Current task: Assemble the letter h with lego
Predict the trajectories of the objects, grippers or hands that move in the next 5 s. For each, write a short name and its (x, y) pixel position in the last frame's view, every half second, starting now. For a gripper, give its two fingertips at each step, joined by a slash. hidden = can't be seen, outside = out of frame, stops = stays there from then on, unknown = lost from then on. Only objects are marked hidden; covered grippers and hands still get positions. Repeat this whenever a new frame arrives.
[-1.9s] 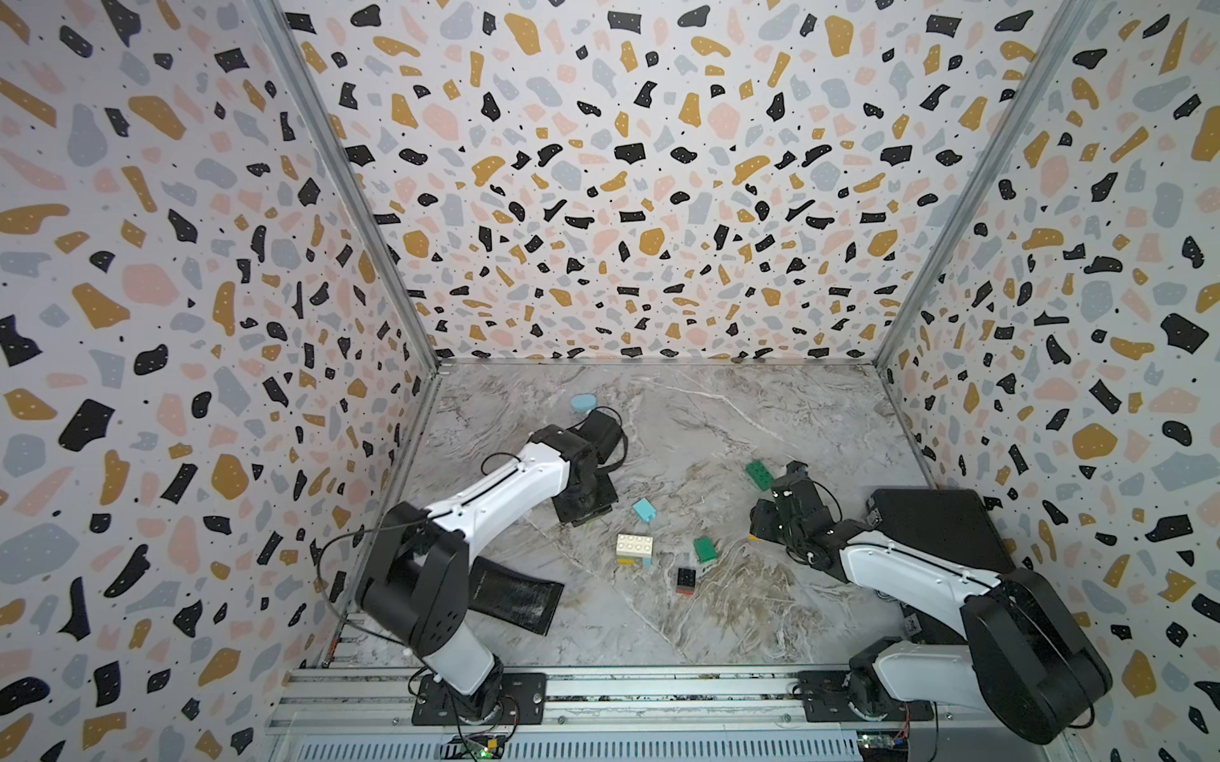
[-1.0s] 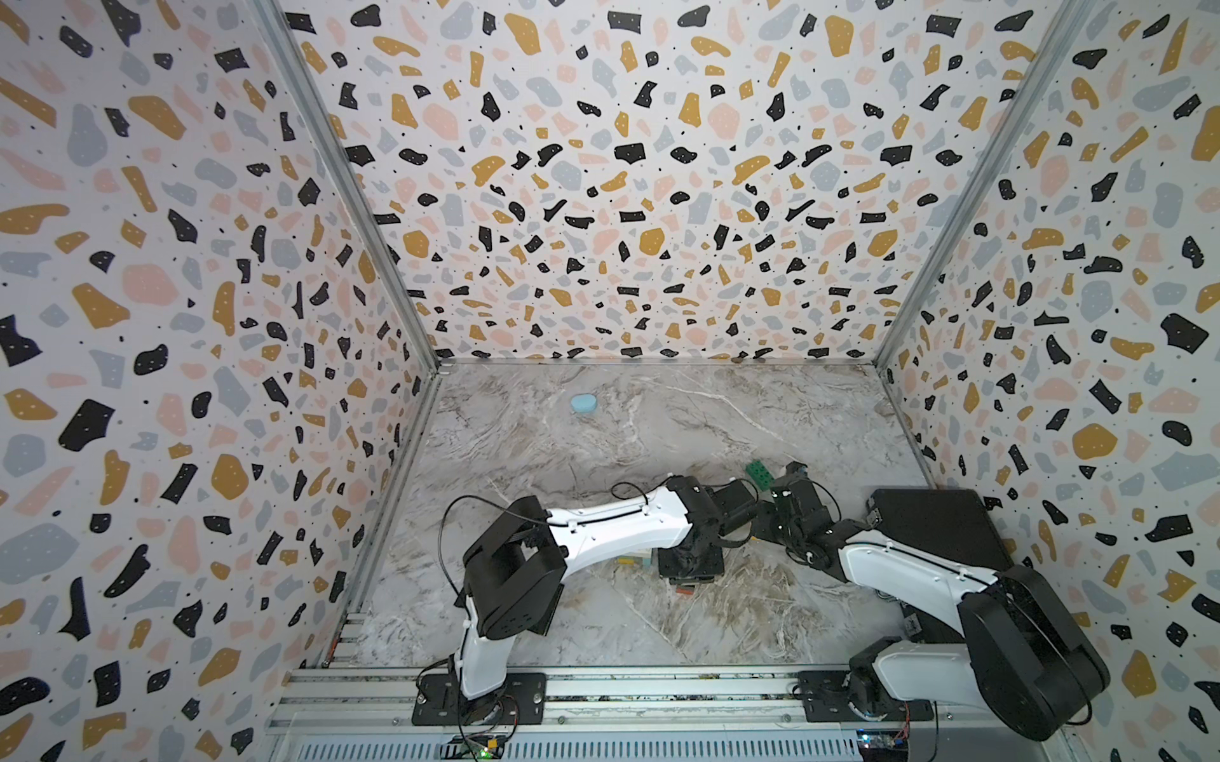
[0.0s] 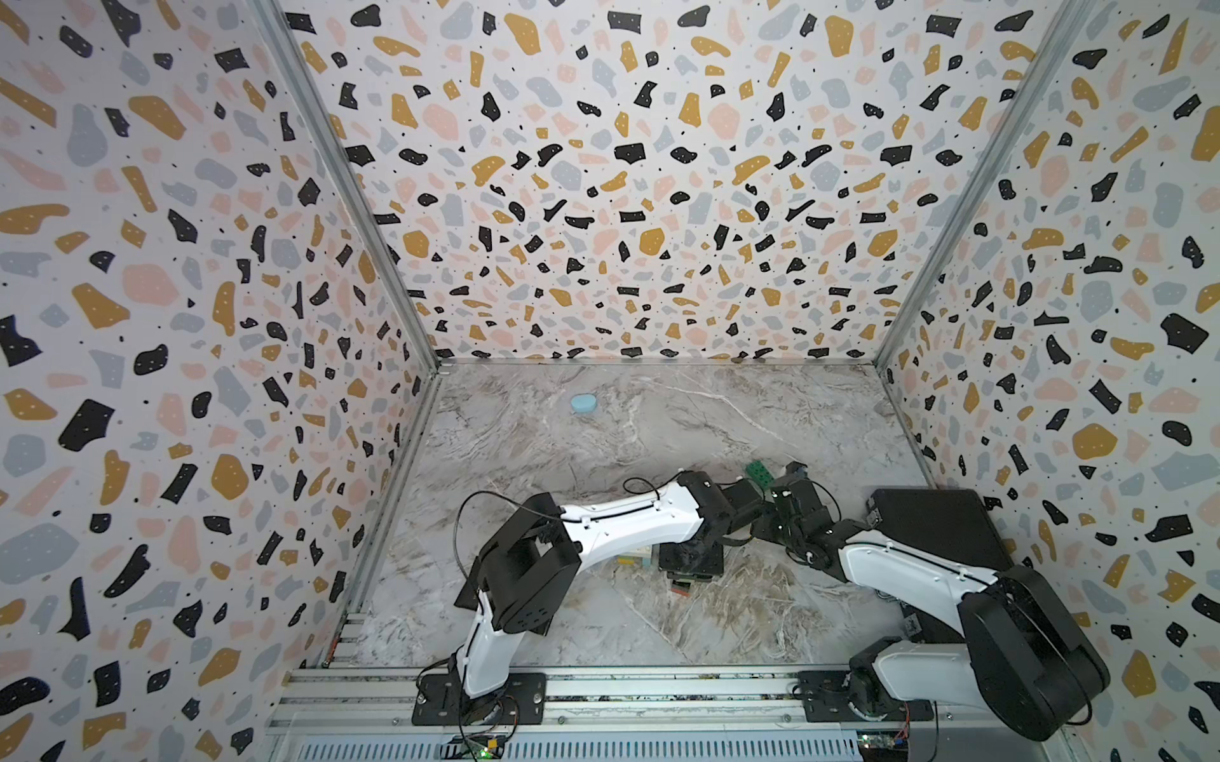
black, red and lime lego stack: (682, 581) (682, 581) (682, 581) (682, 581) (682, 585) hidden hidden hidden (627, 535) stops
left gripper: (669, 575)/(705, 579) (667, 575)/(701, 583) (665, 575)/(701, 585) (665, 576)/(701, 585) (665, 578)/(701, 589) (665, 564)/(700, 572) (650, 554)/(682, 560) (633, 545)/(663, 548) (616, 536)/(643, 537) stops

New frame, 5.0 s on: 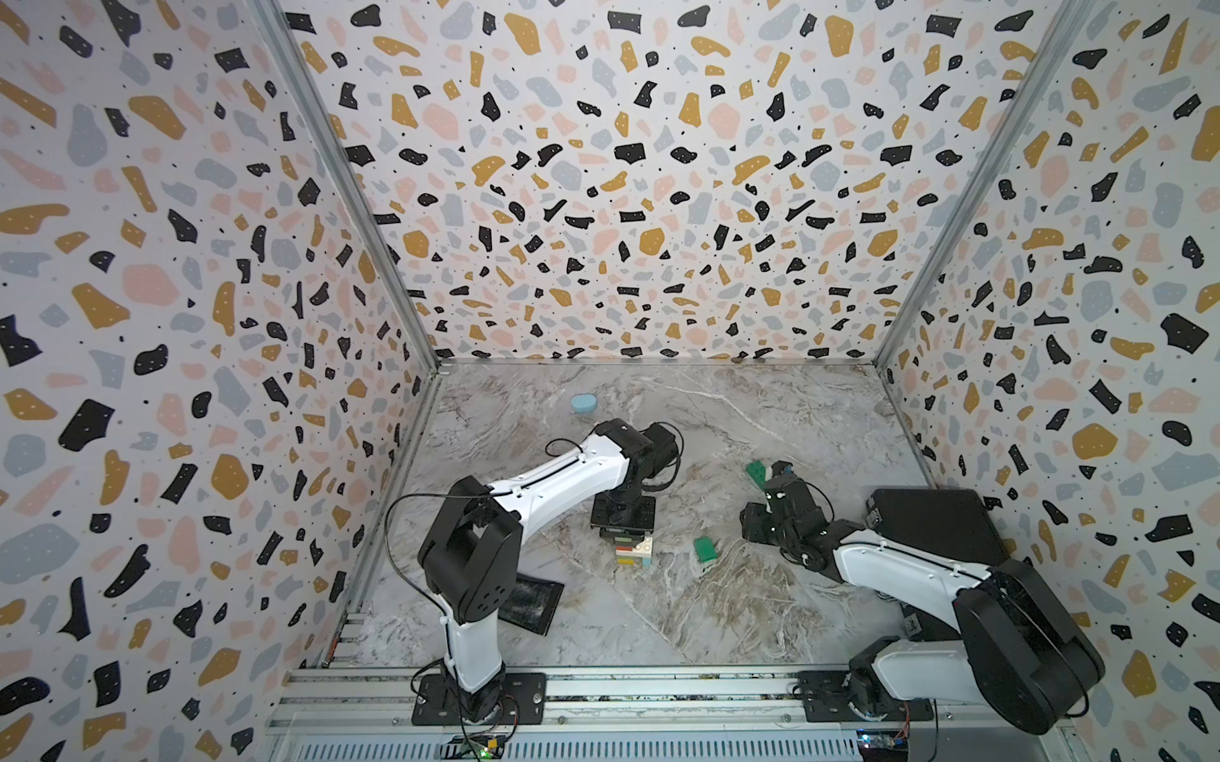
left gripper: (612, 537)/(639, 537) (610, 537)/(639, 537) (610, 535)/(639, 535) (610, 539)/(640, 539) (607, 539)/(643, 539) (611, 528)/(639, 513) (600, 541)/(607, 502) (562, 565)/(569, 523) (555, 561)/(561, 521) stops
right gripper: (747, 539)/(743, 511) (745, 539)/(743, 511) (745, 539)/(743, 511) (745, 539)/(743, 511) (743, 539)/(740, 511) (734, 541)/(725, 511) (716, 553)/(695, 521) (703, 563)/(673, 534) (691, 557)/(659, 535) (679, 558)/(648, 543) (663, 558)/(639, 549)

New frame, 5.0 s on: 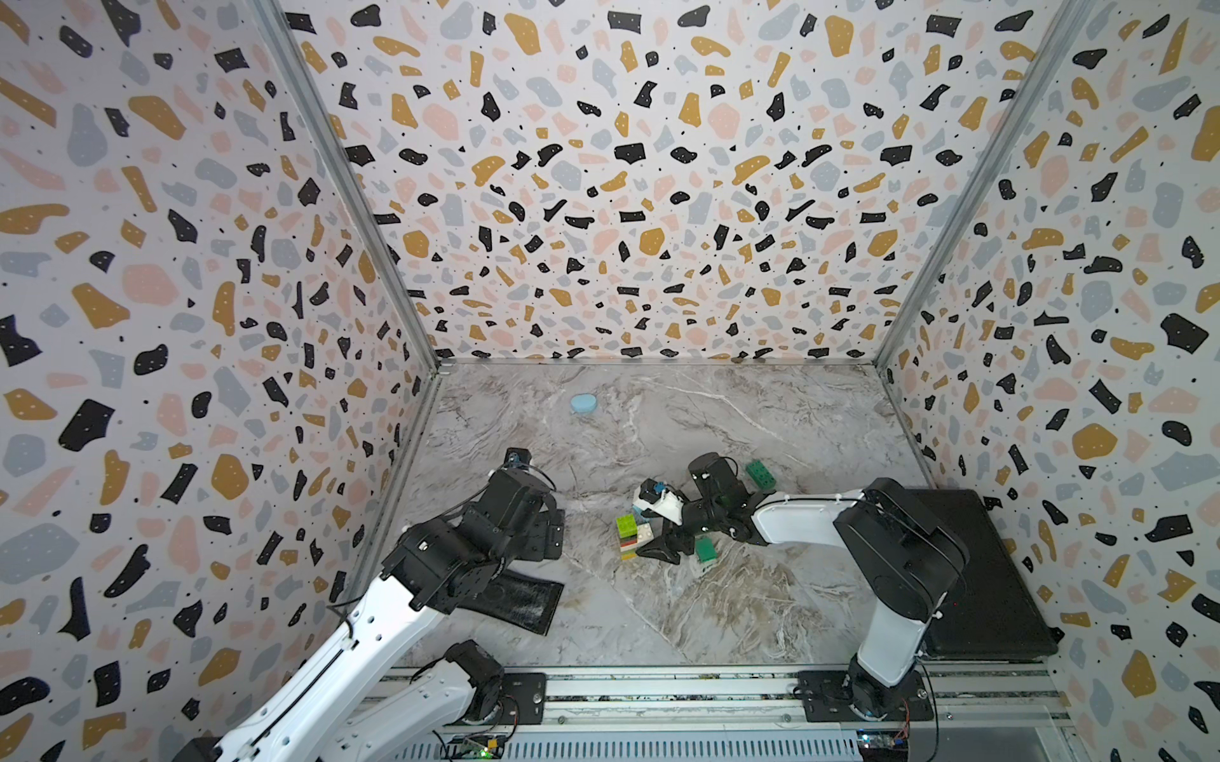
black, red and lime lego stack: (627, 530) (627, 530) (615, 508) (583, 473) (564, 468) (563, 472) (564, 472) (564, 472) (564, 472) (564, 472) hidden
white lego brick with yellow and blue legs: (637, 541) (637, 541) (623, 529) (584, 501) (564, 496) (562, 499) (562, 499) (562, 499) (562, 499) (562, 499) hidden
left gripper: (557, 556)/(560, 516) (557, 556)/(560, 516) (556, 556)/(560, 515) (552, 554)/(556, 512) (551, 552)/(555, 512) (551, 553)/(555, 513) (553, 554)/(556, 514) (557, 557)/(561, 517) (563, 558)/(568, 518) (572, 559)/(576, 519) (588, 561)/(595, 521)
right gripper: (663, 558)/(639, 549) (652, 552)/(639, 543) (637, 538)/(627, 529) (597, 503)/(589, 493) (576, 494)/(568, 486) (591, 496)/(579, 484) (656, 497)/(641, 474) (729, 522)/(726, 491) (745, 535)/(745, 504) (745, 538)/(744, 510) (744, 544)/(737, 518)

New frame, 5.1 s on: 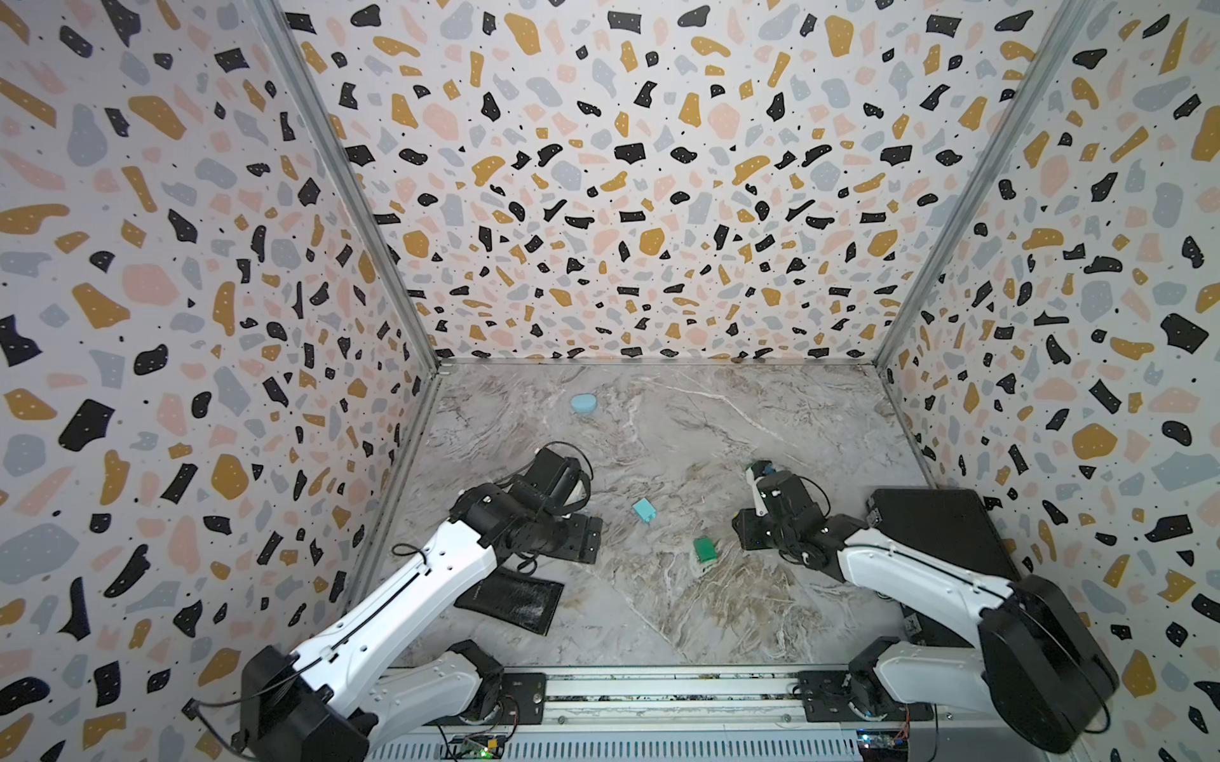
yellow lego brick: hidden (694, 531) (678, 541) (669, 554) (660, 551) (618, 545) hidden hidden hidden hidden (612, 547)
left gripper: (591, 562)/(599, 522) (665, 538)/(654, 506) (672, 551)/(670, 531) (669, 558)/(673, 545) (655, 556)/(661, 545) (606, 549)/(623, 542) (597, 557)/(622, 552) (600, 557)/(623, 550) (605, 554)/(624, 536) (610, 550)/(625, 522) (615, 547)/(626, 511)
right gripper: (743, 545)/(736, 520) (697, 548)/(691, 531) (679, 554)/(679, 538) (671, 562)/(675, 546) (676, 567)/(676, 545) (703, 575)/(676, 544) (708, 567)/(689, 535) stops

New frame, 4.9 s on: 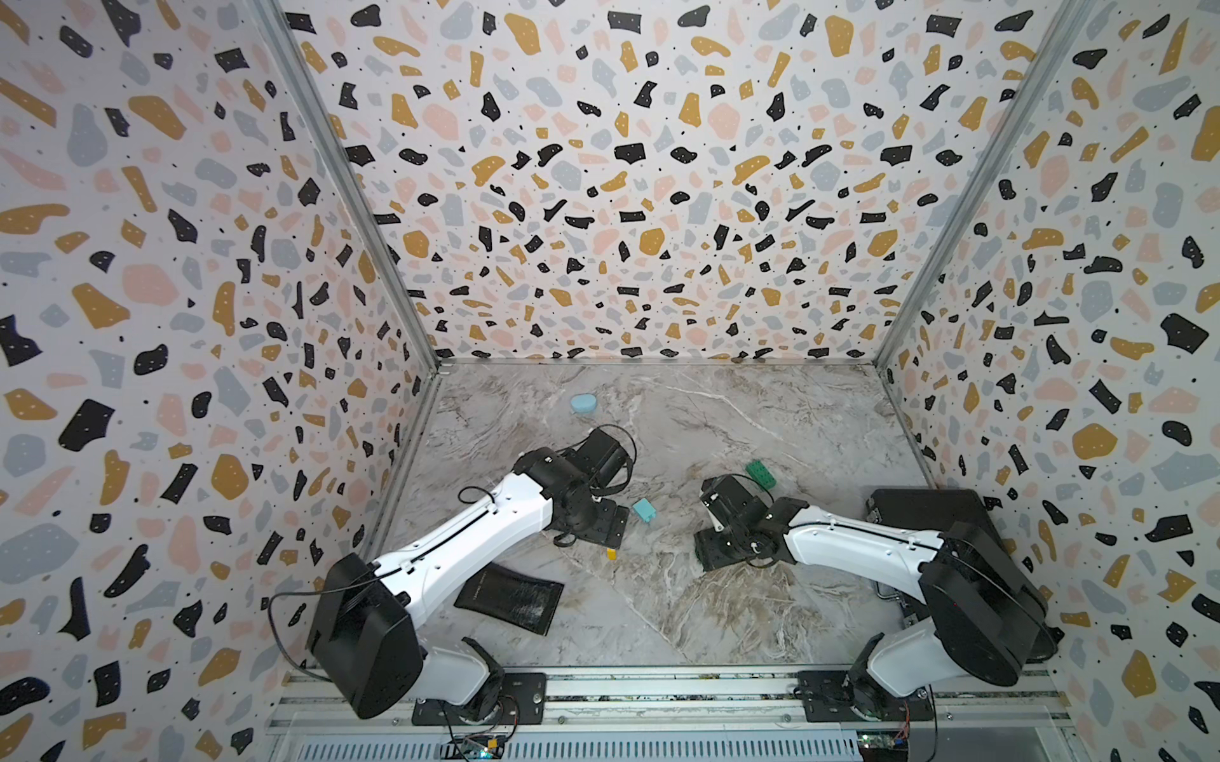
left gripper: (614, 547)/(625, 511) (620, 549)/(629, 511) (654, 556)/(652, 524) (660, 562)/(661, 549) (654, 563)/(663, 553) (648, 563)/(664, 558) (642, 564)/(665, 562) (646, 566)/(669, 566) stops
right gripper: (705, 568)/(698, 537) (705, 566)/(698, 539) (671, 568)/(677, 551) (661, 570)/(667, 552) (690, 562)/(693, 539) (719, 554)/(719, 526) (747, 547)/(745, 512) stops

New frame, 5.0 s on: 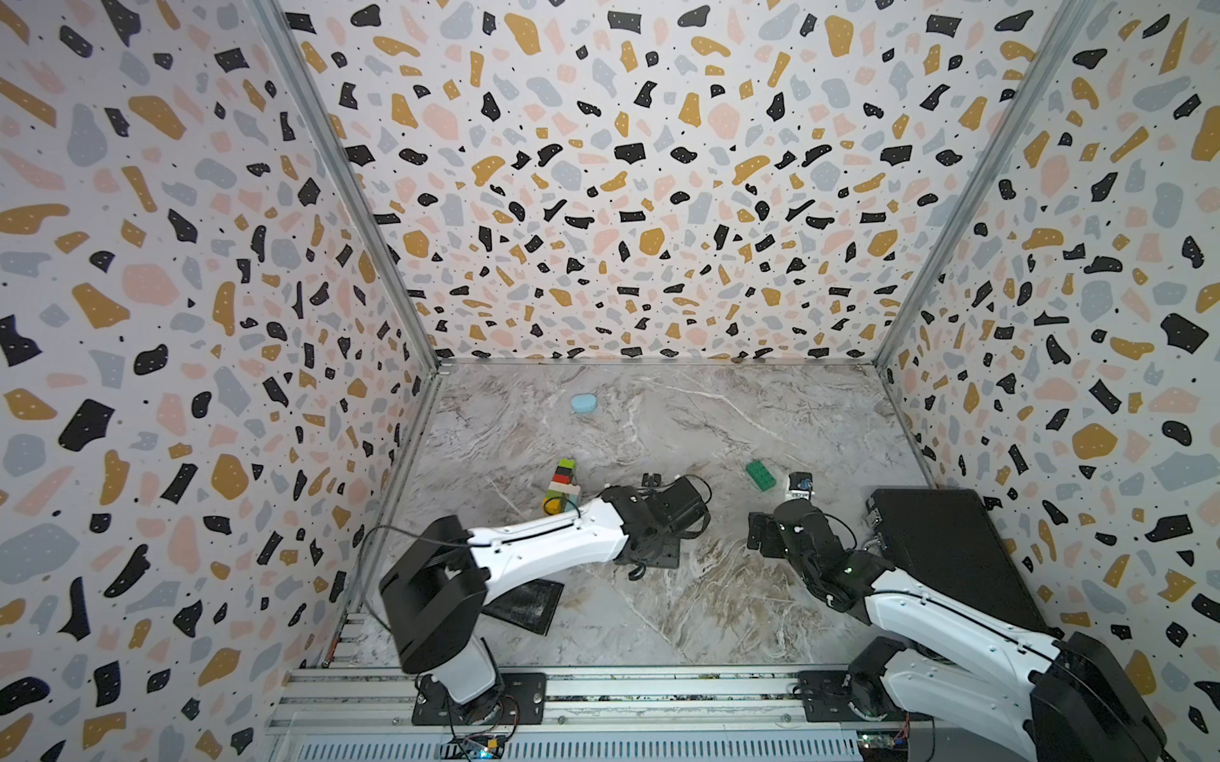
left gripper: (637, 566)/(675, 566) (600, 566)/(621, 532) (595, 577)/(613, 544) (591, 574)/(608, 541) (591, 575)/(608, 541) (590, 574)/(607, 540) (589, 572)/(606, 539) (589, 571)/(606, 539) (589, 571)/(606, 539) (589, 571)/(606, 539) (575, 563)/(587, 532)
right gripper: (751, 549)/(751, 514) (763, 514)/(772, 486) (793, 505)/(756, 473) (777, 499)/(753, 476) (779, 506)/(751, 482) (745, 523)/(729, 498) (707, 541)/(706, 515) (703, 544)/(704, 518) (707, 543)/(707, 518) (707, 543)/(707, 518) (684, 543)/(684, 509)

